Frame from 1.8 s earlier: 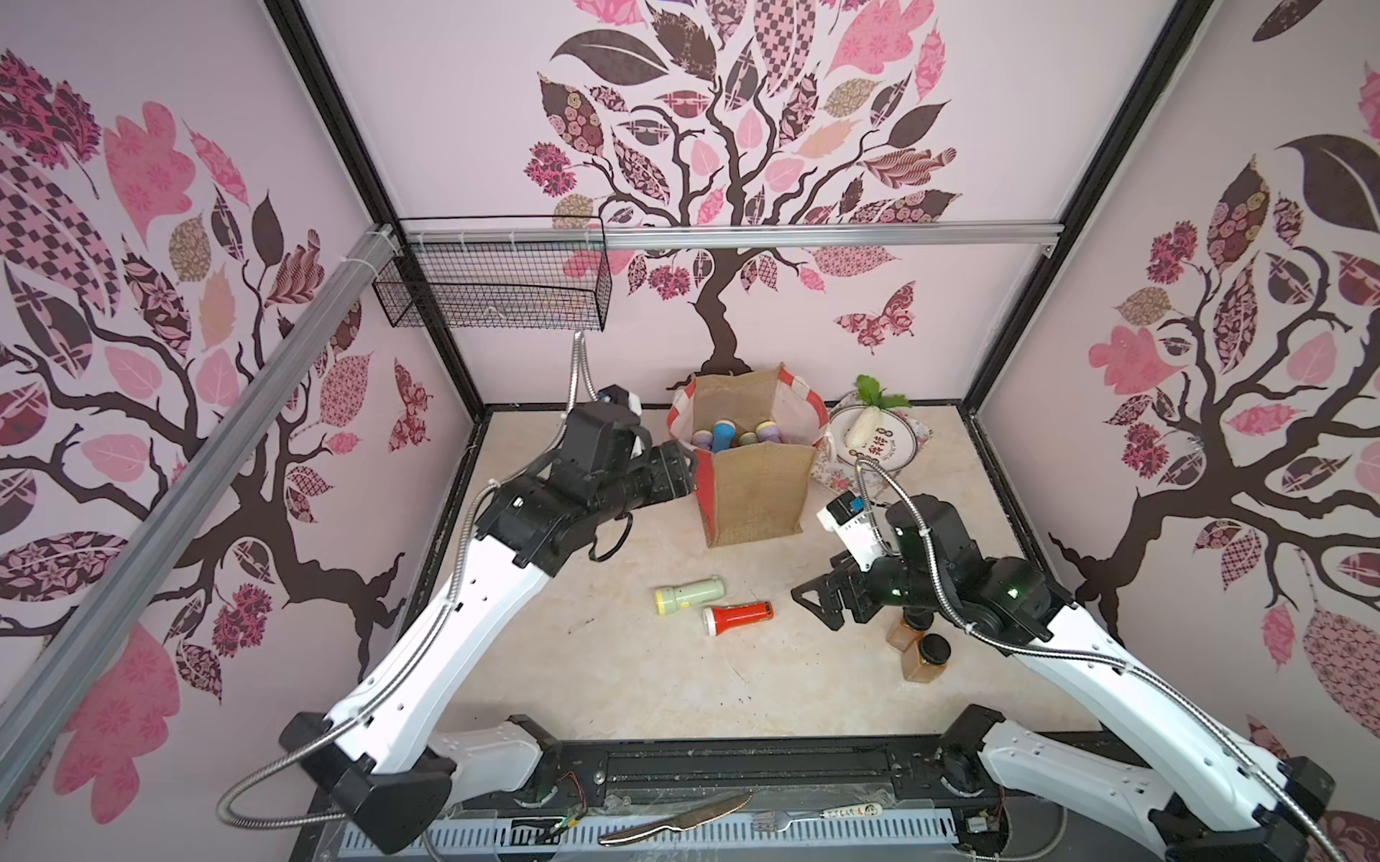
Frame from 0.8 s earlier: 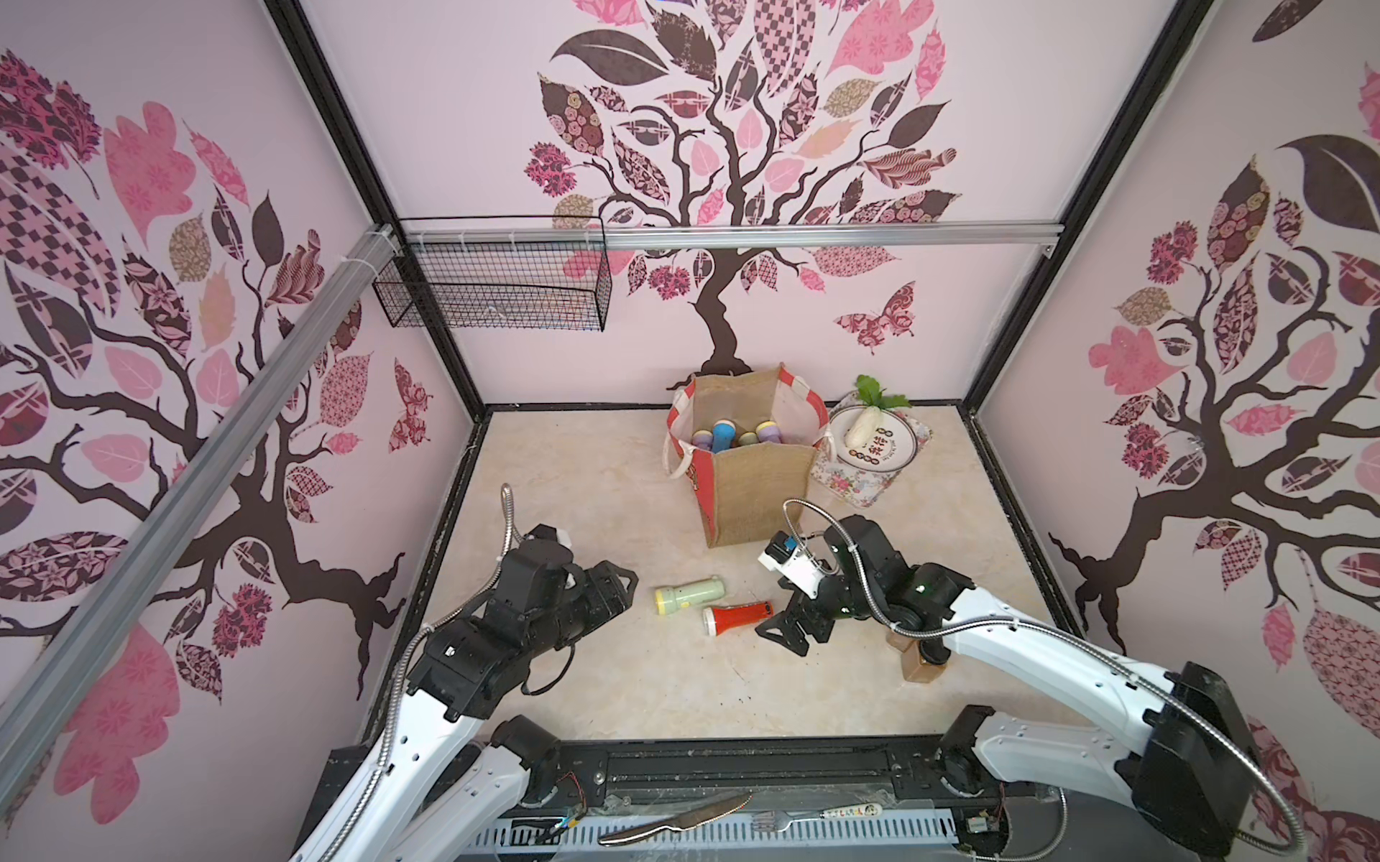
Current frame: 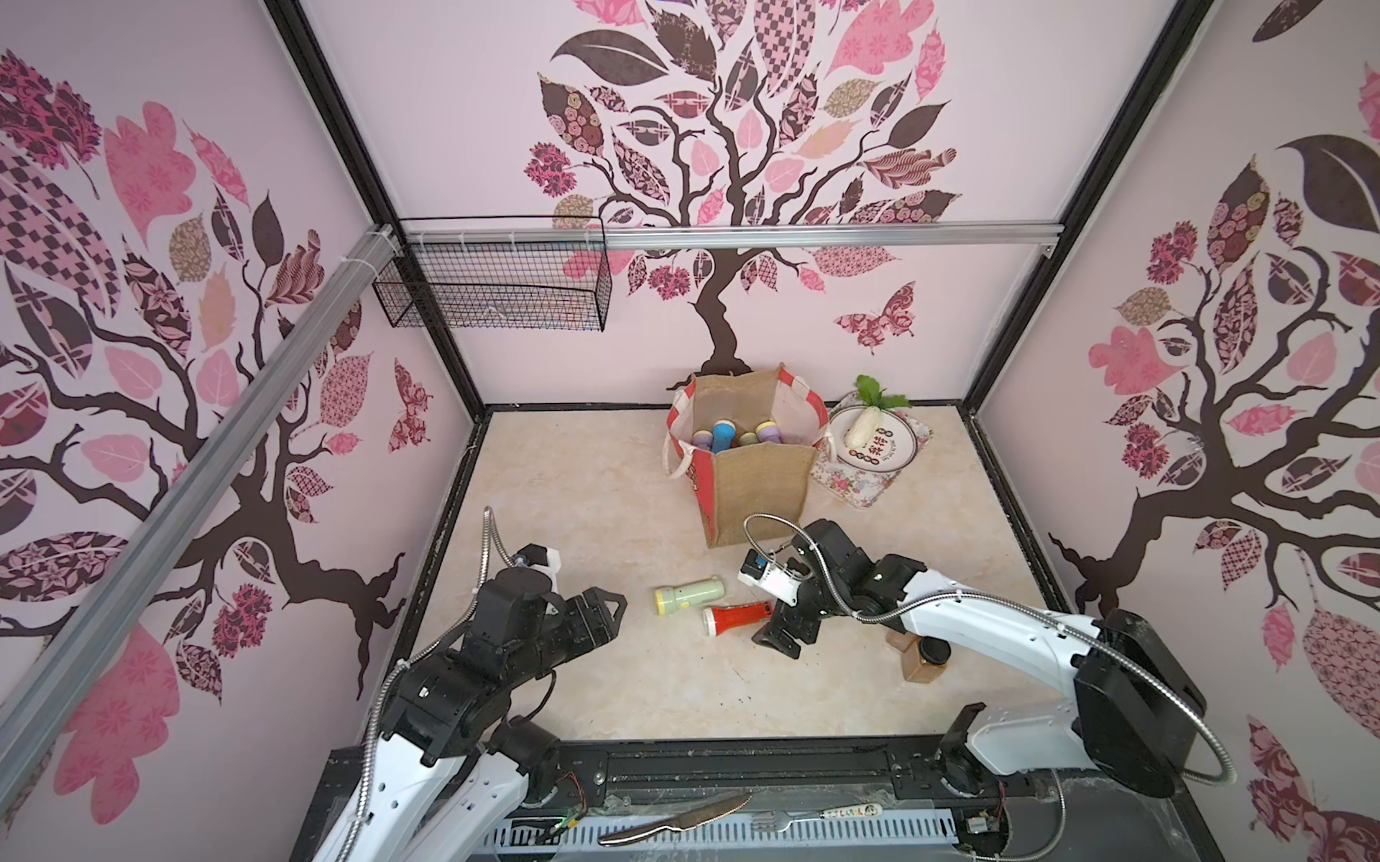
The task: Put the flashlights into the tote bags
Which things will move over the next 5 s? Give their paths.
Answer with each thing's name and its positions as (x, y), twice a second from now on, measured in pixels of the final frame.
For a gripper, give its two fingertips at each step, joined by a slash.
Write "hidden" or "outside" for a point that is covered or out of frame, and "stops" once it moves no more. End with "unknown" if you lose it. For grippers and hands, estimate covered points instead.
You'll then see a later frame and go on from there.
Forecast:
red flashlight: (740, 616) (740, 616) (740, 616) (740, 616) (740, 616) (743, 616) (748, 610) (756, 564) (746, 466) (722, 399) (728, 388)
left gripper: (617, 629)/(627, 599) (610, 638)/(619, 610) (610, 640)/(619, 612) (609, 643)/(618, 615) (606, 646)/(615, 616) (604, 649)/(612, 617) (602, 650)/(611, 618) (609, 645)/(618, 614) (620, 637)/(633, 605) (626, 631)/(640, 596) (633, 603)/(653, 561)
right gripper: (753, 638)/(772, 595) (740, 631)/(757, 597) (736, 634)/(752, 599) (733, 636)/(748, 602) (733, 635)/(746, 603) (740, 632)/(752, 605) (750, 624)/(762, 602) (757, 582)/(772, 561) (741, 486)/(762, 469) (716, 417)/(737, 402) (720, 402)/(742, 391)

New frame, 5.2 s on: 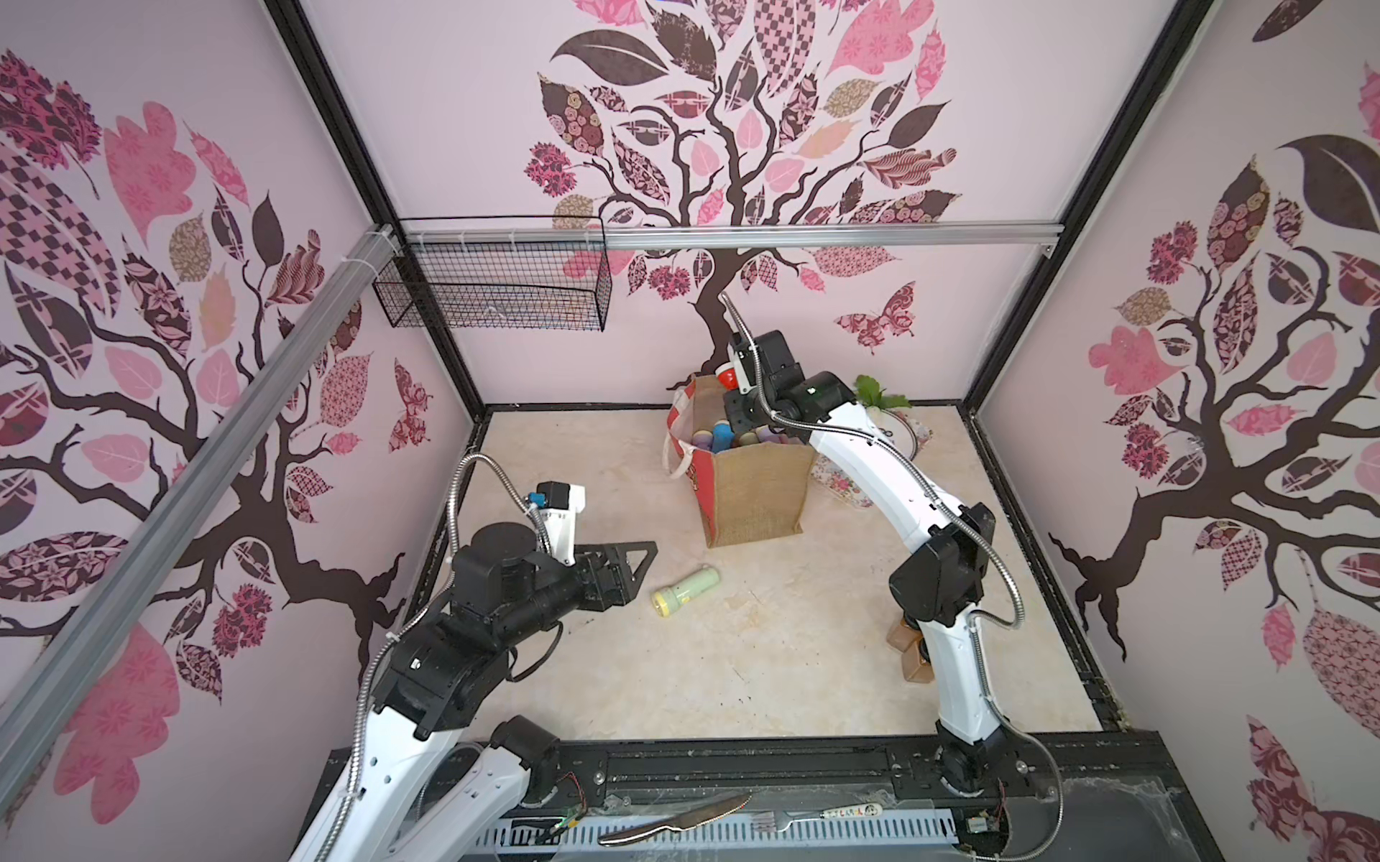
red flashlight: (733, 392) (737, 407) (740, 420) hidden hidden hidden hidden hidden hidden hidden hidden
left gripper: (636, 590)/(658, 545) (645, 563)/(667, 518) (652, 540)/(674, 495) (645, 549)/(666, 502) (640, 570)/(661, 522) (646, 586)/(669, 545) (670, 586)/(688, 557) (689, 594)/(702, 572) (698, 595)/(711, 573) (678, 597)/(708, 589) (669, 597)/(699, 597)
right gripper: (724, 405)/(746, 394) (728, 418)/(750, 408) (730, 429)/(750, 419) (722, 431)/(733, 410) (726, 438)/(730, 409) (754, 486)/(753, 453) (779, 560)/(803, 520) (793, 608)/(824, 563) (789, 602)/(822, 559) (793, 591)/(828, 552) (804, 584)/(842, 548)

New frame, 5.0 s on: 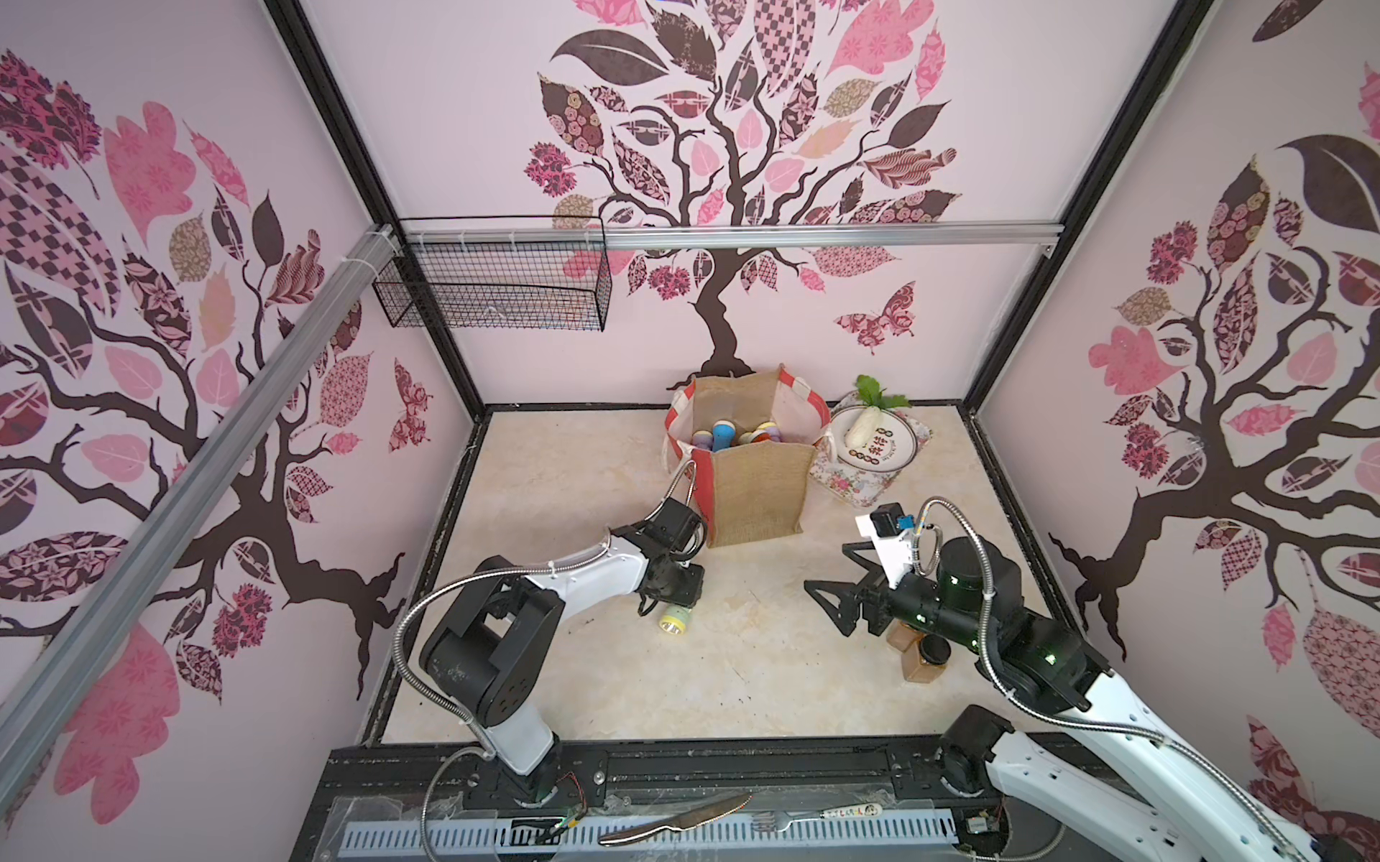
light green flashlight: (679, 601) (668, 586) (690, 493) (710, 435) (721, 410) (724, 419) (726, 433) stops
left gripper: (668, 597)/(699, 597) (658, 582)/(686, 580) (677, 489)/(707, 487) (697, 431)/(726, 427) (708, 407)/(734, 403) (711, 417)/(738, 413) (713, 431)/(741, 425) (712, 433)/(744, 425) (722, 424)/(747, 407) (736, 412)/(750, 384) (737, 419)/(744, 382)
right gripper: (804, 584)/(843, 547) (804, 571)/(845, 537) (802, 560)/(847, 532) (804, 554)/(849, 528) (803, 552)/(850, 526) (802, 552)/(850, 526) (806, 550)/(853, 524) (808, 548)/(856, 522) (810, 545)/(858, 519) (812, 543)/(861, 517) (822, 534)/(873, 511)

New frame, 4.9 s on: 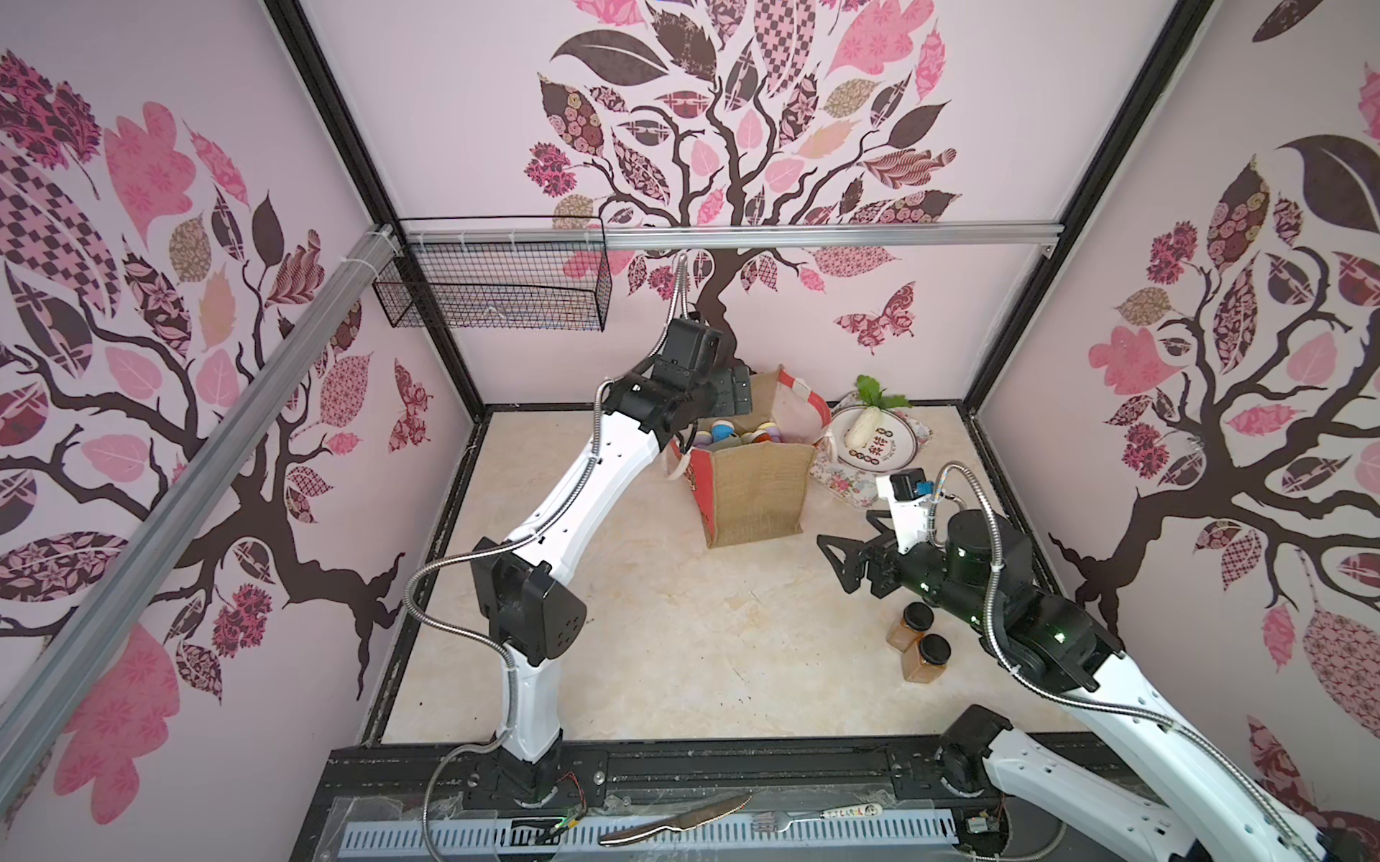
left gripper: (744, 409)/(753, 373) (707, 459)/(712, 420) (630, 556)/(632, 509) (604, 561)/(548, 544) (585, 562)/(484, 571) (587, 559)/(490, 569) (590, 560)/(489, 571) (588, 544)/(495, 555) (581, 518)/(501, 531) (573, 506)/(504, 522) (571, 503)/(505, 520)
right gripper: (817, 539)/(867, 513) (841, 517)/(897, 502) (871, 517)/(936, 515) (881, 535)/(949, 539) (889, 547)/(961, 557) (891, 538)/(964, 549) (886, 523)/(960, 535) (881, 508)/(955, 519) stops

